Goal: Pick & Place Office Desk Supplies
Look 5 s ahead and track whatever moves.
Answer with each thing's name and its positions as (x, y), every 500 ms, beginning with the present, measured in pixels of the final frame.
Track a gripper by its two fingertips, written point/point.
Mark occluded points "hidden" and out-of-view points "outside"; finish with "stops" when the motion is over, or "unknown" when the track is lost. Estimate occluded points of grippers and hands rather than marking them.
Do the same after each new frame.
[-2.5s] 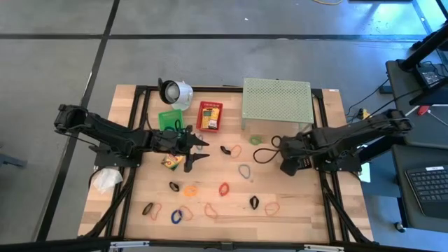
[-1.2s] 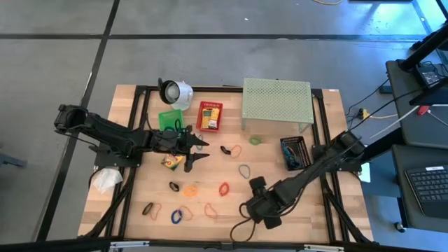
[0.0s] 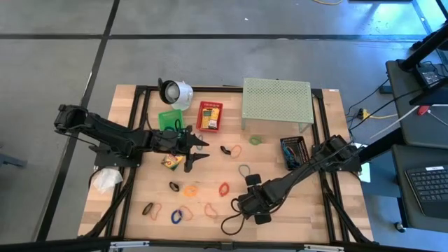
robot's right gripper: (253, 204)/(251, 196) (252, 206)/(250, 198) (250, 201)/(250, 200) (253, 199)/(253, 199) (262, 178)/(262, 178) (280, 161)/(280, 161) (288, 152)/(288, 152) (294, 154)/(294, 154) (295, 155)/(295, 155) (295, 155)/(296, 155) (292, 158)/(298, 154)

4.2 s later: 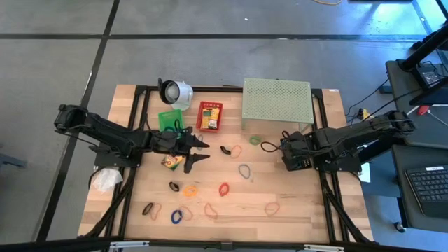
robot's right gripper: (295, 156)/(296, 155) (294, 155)/(296, 154) (291, 159)/(298, 153) (278, 168)/(280, 161) (276, 188)/(277, 180) (272, 208)/(271, 199) (270, 216)/(269, 202) (270, 215)/(269, 202) (268, 212)/(268, 205) (267, 208)/(267, 207) (270, 200)/(270, 200)

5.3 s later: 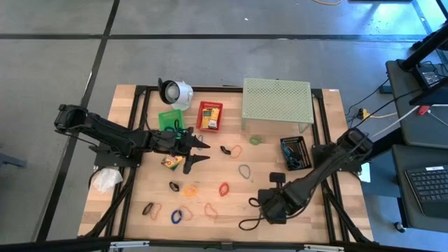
robot's left gripper: (210, 148)/(210, 157) (210, 148)/(210, 157) (210, 148)/(210, 157) (210, 148)/(210, 157) (210, 148)/(210, 157) (210, 148)/(210, 157) (210, 148)/(210, 157) (210, 148)/(210, 157) (210, 147)/(210, 157) (211, 139)/(212, 149) (212, 128)/(214, 137)
robot's right gripper: (270, 196)/(270, 196) (283, 170)/(283, 170) (296, 148)/(296, 148) (304, 141)/(304, 141) (300, 156)/(300, 156) (298, 155)/(298, 155) (294, 159)/(294, 159) (291, 160)/(297, 155) (283, 158)/(288, 153) (272, 151)/(275, 145) (257, 146)/(260, 138)

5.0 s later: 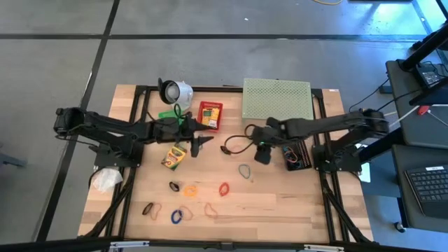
robot's left gripper: (212, 128)/(214, 137) (210, 126)/(212, 135) (210, 126)/(212, 135) (210, 126)/(212, 135) (210, 126)/(212, 135) (210, 128)/(212, 137) (210, 128)/(212, 137) (210, 128)/(212, 137) (210, 128)/(212, 137) (213, 135)/(213, 145) (214, 154)/(211, 164)
robot's right gripper: (257, 146)/(260, 138) (255, 141)/(257, 133) (254, 143)/(257, 135) (250, 150)/(253, 141) (248, 145)/(254, 140) (250, 143)/(256, 138) (250, 147)/(256, 142) (251, 148)/(253, 147) (249, 151)/(249, 151) (240, 155)/(240, 155) (227, 163)/(227, 163)

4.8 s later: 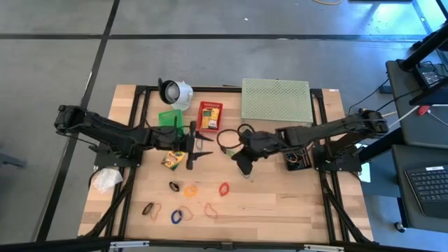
light green hair tie: (230, 153) (222, 162) (221, 164) (220, 165) (219, 163) (220, 156) hidden hidden hidden hidden hidden
robot's left gripper: (214, 142)/(213, 152) (214, 156)/(211, 167) (222, 154)/(220, 167) (225, 164)/(222, 173) (224, 168)/(223, 168) (225, 154)/(225, 155) (212, 141)/(212, 142) (189, 129)/(189, 129) (174, 125)/(174, 126) (171, 124)/(171, 125) (171, 129)/(172, 129)
robot's right gripper: (232, 158)/(232, 158) (224, 167)/(224, 167) (223, 169)/(223, 169) (222, 169)/(222, 169) (222, 169)/(222, 169) (221, 167)/(222, 161) (219, 155)/(222, 147) (227, 153)/(231, 146) (227, 157)/(231, 150) stops

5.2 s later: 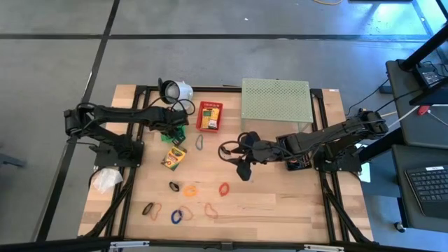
robot's left gripper: (171, 130)/(172, 131) (169, 126)/(174, 131) (180, 133)/(183, 140) (187, 166)/(185, 174) (191, 183)/(188, 193) (195, 187)/(191, 196) (193, 188)/(191, 197) (191, 183)/(187, 193) (187, 182)/(183, 192) (185, 182)/(182, 191) (184, 187)/(183, 189)
robot's right gripper: (228, 160)/(231, 152) (228, 161)/(231, 152) (228, 162)/(231, 153) (228, 165)/(231, 156) (228, 165)/(231, 156) (229, 167)/(231, 158) (229, 171)/(232, 162) stops

